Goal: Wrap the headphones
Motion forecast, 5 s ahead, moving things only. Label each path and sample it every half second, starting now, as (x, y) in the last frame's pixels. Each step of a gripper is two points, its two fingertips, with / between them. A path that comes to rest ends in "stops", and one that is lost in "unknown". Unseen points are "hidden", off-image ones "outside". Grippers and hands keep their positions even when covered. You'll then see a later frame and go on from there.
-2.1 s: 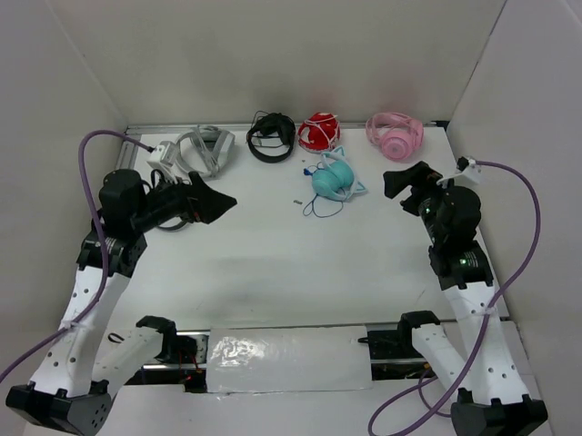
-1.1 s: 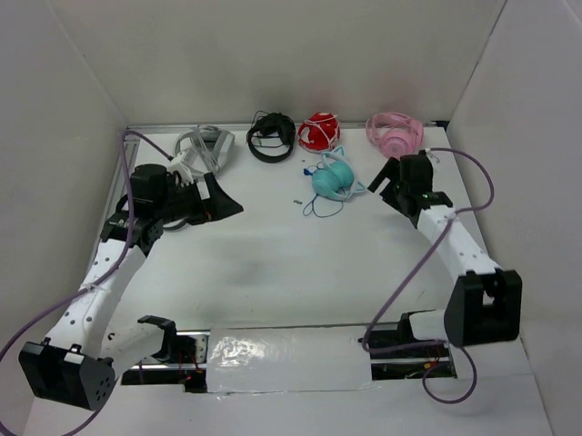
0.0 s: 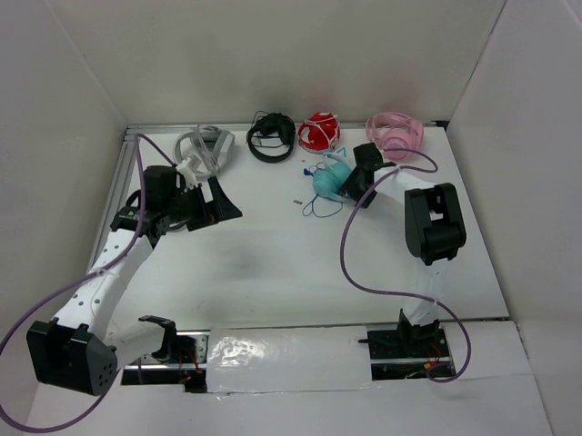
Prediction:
teal cat-ear headphones: (336, 178) (332, 180) (312, 207) (302, 218) (296, 222) (290, 222) (277, 212) (267, 158) (257, 127) (250, 113) (252, 148)
thin blue headphone cable: (320, 196) (318, 202) (305, 228) (303, 239) (305, 243) (303, 243) (302, 239) (296, 228) (289, 226) (284, 232) (292, 236)
robot's left gripper: (218, 221)/(241, 213) (220, 218)/(243, 211) (249, 204)/(271, 210) (261, 215)/(276, 225) (267, 219)/(275, 226) (270, 222)/(276, 225) (260, 205)/(268, 207) (241, 162)/(251, 162) (227, 122)/(236, 121) (222, 111)/(230, 112) (224, 141)/(230, 149)
robot's right gripper: (345, 196)/(357, 205) (357, 197)/(359, 198) (333, 196)/(336, 195) (326, 206)/(329, 204) (318, 208)/(320, 206) (316, 208)/(318, 206) (299, 200)/(326, 180) (315, 216)/(344, 200) (289, 230)/(312, 212) (251, 219)/(271, 197) (254, 214)/(254, 214)

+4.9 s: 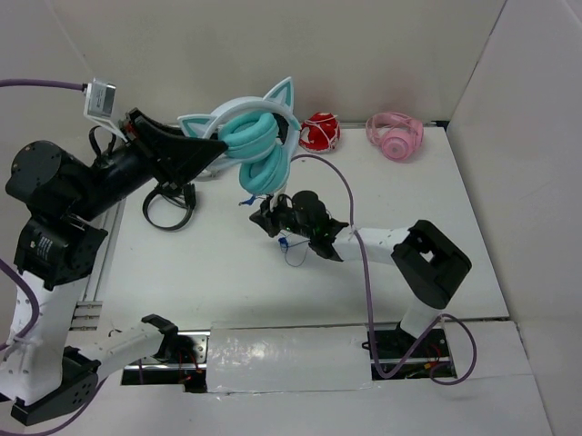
teal cat-ear headphones: (250, 139) (258, 174) (265, 209) (267, 222) (257, 205) (252, 209) (255, 227) (259, 235) (263, 233) (268, 225) (269, 228)
thin blue headphone cable: (287, 239) (304, 227) (320, 216) (331, 220) (322, 249) (326, 249) (340, 236) (341, 233) (341, 226) (340, 213) (335, 210)
robot's left gripper: (220, 135)/(226, 141) (257, 202)/(262, 208) (257, 226)/(264, 230) (248, 211)/(256, 211) (240, 195)/(248, 190) (231, 200)/(238, 199) (236, 212)/(242, 217) (241, 220)/(245, 227) (244, 215)/(247, 223) (244, 217)/(249, 222) (251, 226)/(255, 232)
robot's right gripper: (251, 216)/(251, 216) (302, 180)/(302, 180) (326, 164)/(326, 164) (335, 180)/(335, 180) (299, 231)/(299, 231) (342, 196)/(342, 196) (357, 188)/(357, 188) (359, 171)/(359, 171) (349, 185)/(349, 185) (355, 143)/(355, 143) (322, 143)/(322, 143)

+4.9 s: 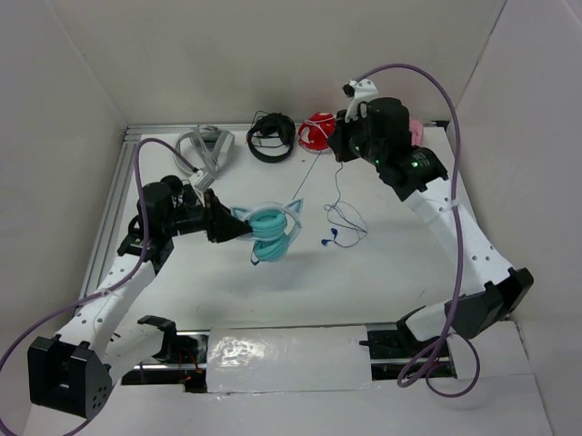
teal cat-ear headphones: (269, 230) (267, 220) (257, 208) (245, 197) (244, 182) (240, 157) (241, 151) (260, 179) (270, 226) (272, 239) (271, 240)
thin blue headphone cable: (336, 209) (328, 215) (319, 226) (298, 240) (275, 256) (261, 235) (266, 237) (280, 246) (295, 250) (304, 246) (317, 246)
robot's left gripper: (248, 222)/(252, 227) (246, 219)/(253, 222) (234, 201)/(242, 200) (222, 194)/(230, 188) (223, 184)/(230, 177) (215, 160)/(221, 154) (213, 153)/(219, 149) (231, 170)/(236, 172) (248, 208)/(249, 216) (258, 223)/(259, 229) (254, 228)/(259, 232)
robot's right gripper: (328, 140)/(328, 140) (306, 158)/(306, 158) (306, 184)/(306, 184) (261, 248)/(261, 247) (245, 279)/(246, 277) (258, 301)/(259, 297) (267, 294)/(267, 294) (278, 278)/(278, 278) (279, 236)/(279, 236) (291, 207)/(291, 207) (313, 182)/(313, 182)

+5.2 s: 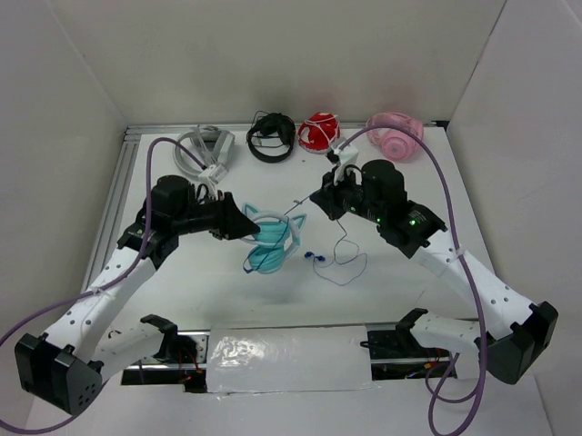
teal cat-ear headphones: (271, 240) (260, 212) (251, 189) (255, 162) (254, 135) (244, 121) (226, 111) (217, 118) (224, 126) (235, 138) (240, 151)
thin blue headphone cable: (324, 247) (310, 258) (297, 256) (296, 236) (292, 211) (290, 196) (297, 184) (316, 183) (296, 208) (267, 235) (257, 229)
robot's left gripper: (253, 225)/(259, 227) (236, 201)/(244, 197) (228, 189)/(236, 183) (229, 157)/(236, 155) (224, 125)/(231, 128) (208, 106)/(215, 112) (202, 109)/(213, 110) (187, 103)/(199, 100) (197, 104)/(207, 96) (211, 134)/(217, 123) (215, 152)/(220, 141)
robot's right gripper: (311, 195)/(311, 195) (290, 227)/(291, 226) (267, 249)/(267, 247) (291, 229)/(310, 214) (287, 221)/(312, 205) (282, 227)/(282, 227) (332, 199)/(332, 199) (349, 207)/(349, 207) (293, 268)/(293, 268) (243, 269)/(243, 269) (240, 292)/(240, 292)

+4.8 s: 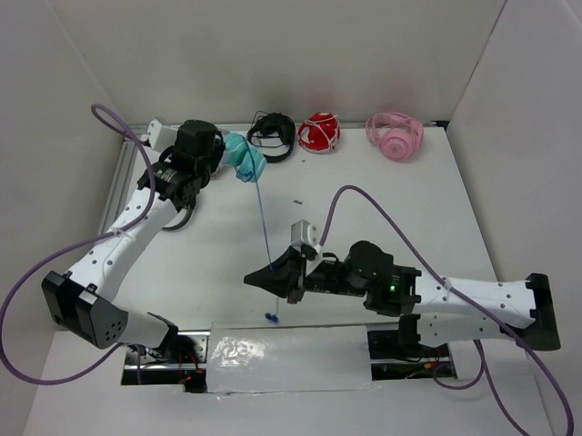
teal cat-ear headphones: (238, 155) (243, 144) (240, 146) (258, 197) (260, 214) (254, 209) (245, 192) (251, 167) (251, 144) (255, 137) (248, 147)
thin blue headphone cable: (265, 228) (246, 230) (246, 238) (267, 230) (277, 209) (276, 207) (263, 208) (247, 195) (255, 165) (244, 179) (244, 166)
robot's left gripper: (213, 151)/(218, 139) (217, 140)/(222, 128) (213, 136)/(216, 128) (239, 173)/(242, 174) (239, 198)/(245, 199) (237, 193)/(245, 193) (222, 178)/(230, 173) (229, 164)/(235, 156) (225, 133)/(230, 126) (226, 123)/(230, 117) (218, 129)/(221, 126)
robot's right gripper: (243, 278)/(243, 278) (227, 311)/(227, 311) (253, 270)/(253, 270) (285, 193)/(285, 193) (313, 156)/(313, 156) (296, 166)/(296, 166) (265, 207)/(265, 206) (233, 247)/(233, 244) (258, 258)/(267, 243) (266, 225)/(285, 209) (245, 220)/(265, 196)

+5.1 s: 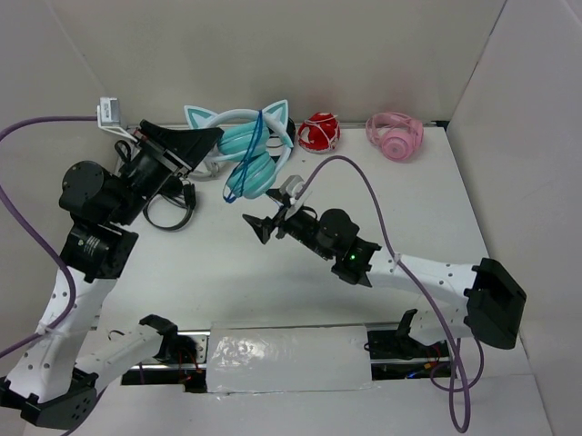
teal cat-ear headphones: (246, 149) (244, 149) (248, 144) (252, 143) (242, 140) (241, 145) (236, 149) (231, 158) (246, 186) (253, 201) (251, 203)
thin blue headphone cable: (244, 164) (245, 179) (241, 183) (239, 190) (234, 189) (244, 193) (241, 194) (230, 193) (236, 205) (245, 212) (248, 213)
robot's left gripper: (217, 130)/(221, 127) (216, 129)/(219, 127) (219, 117)/(223, 113) (232, 125)/(238, 119) (215, 125)/(221, 118) (216, 134)/(222, 125) (213, 132)/(218, 122) (198, 136)/(200, 129) (223, 161)/(224, 157) (235, 176)/(238, 172) (243, 177)/(247, 176)
robot's right gripper: (243, 214)/(264, 190) (247, 207)/(250, 203) (224, 269)/(224, 269) (211, 272)/(211, 272) (211, 268)/(211, 268) (216, 257)/(216, 257) (214, 287)/(214, 287) (224, 272)/(224, 272) (236, 237)/(236, 237) (266, 202)/(266, 202) (281, 209)/(281, 209)

